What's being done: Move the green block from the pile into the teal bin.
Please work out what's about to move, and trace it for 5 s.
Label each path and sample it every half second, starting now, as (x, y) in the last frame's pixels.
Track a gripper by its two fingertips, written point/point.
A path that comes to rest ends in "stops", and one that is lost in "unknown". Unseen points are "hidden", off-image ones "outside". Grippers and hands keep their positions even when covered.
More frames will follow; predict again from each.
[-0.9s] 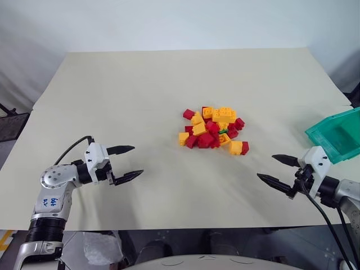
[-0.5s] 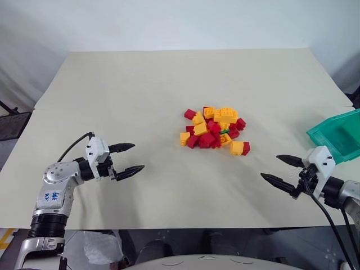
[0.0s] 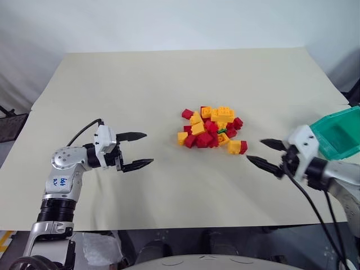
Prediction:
green block: (222, 130) hidden hidden hidden hidden (218, 124) (221, 125) (220, 125) (218, 124) (216, 123) (211, 122)
large yellow block: (222, 114) (222, 114) (231, 106) (239, 97) (246, 90) (247, 90) (251, 91) (250, 90) (247, 89) stops
red block: (204, 140) (204, 140) (202, 140) (201, 140) (199, 141) (200, 141) (203, 141) (202, 141) (200, 140) (197, 140) (197, 146)
long yellow block: (222, 138) hidden hidden hidden (217, 137) (217, 137) (220, 138) (219, 138) (217, 137) (215, 137) (211, 134)
small cluster of red and yellow blocks: (229, 125) hidden hidden hidden hidden (237, 112) (239, 117) (238, 117) (236, 117) stops
left gripper: (147, 135)/(154, 160) (155, 132)/(162, 157) (154, 133)/(162, 158) (153, 134)/(161, 159) (152, 135)/(161, 160) (151, 133)/(160, 159) (151, 133)/(158, 160) (150, 132)/(156, 159) (149, 136)/(157, 163) stops
right gripper: (259, 141)/(246, 156) (199, 124)/(199, 127) (202, 118)/(202, 121) (204, 113)/(205, 115) (206, 111)/(207, 113) (234, 119)/(233, 123) (254, 123)/(246, 136) (260, 126)/(251, 148) (227, 117)/(222, 137) (217, 115)/(213, 133) (216, 116)/(212, 129)

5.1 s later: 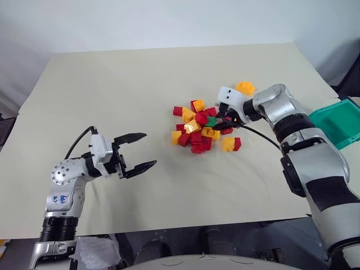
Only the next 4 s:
green block: (210, 121) (215, 122) (214, 124) (217, 122) (226, 112) (275, 111) (345, 127) (341, 136) (341, 136)
large yellow block: (245, 88) (246, 88) (246, 88) (246, 88) hidden (254, 89) stops
red block: (197, 147) (200, 160) (200, 160) (200, 160) (200, 160) (205, 160) stops
long yellow block: (210, 133) (214, 134) (212, 136) (212, 138) (213, 137) (219, 137) stops
small cluster of red and yellow blocks: (235, 117) (236, 118) (236, 118) (236, 118) (236, 118) (241, 118) stops
left gripper: (147, 134)/(157, 161) (148, 134)/(158, 160) (148, 134)/(159, 160) (148, 135)/(159, 161) (152, 134)/(163, 160) (180, 125)/(190, 152) (208, 114)/(217, 143) (216, 113)/(225, 141) (157, 116)/(169, 138)
right gripper: (215, 116)/(212, 128) (219, 116)/(216, 129) (218, 112)/(212, 129) (217, 115)/(211, 130) (227, 105)/(219, 118) (279, 104)/(270, 116) (347, 120)/(345, 132) (347, 122)/(345, 130) (270, 134)/(262, 157)

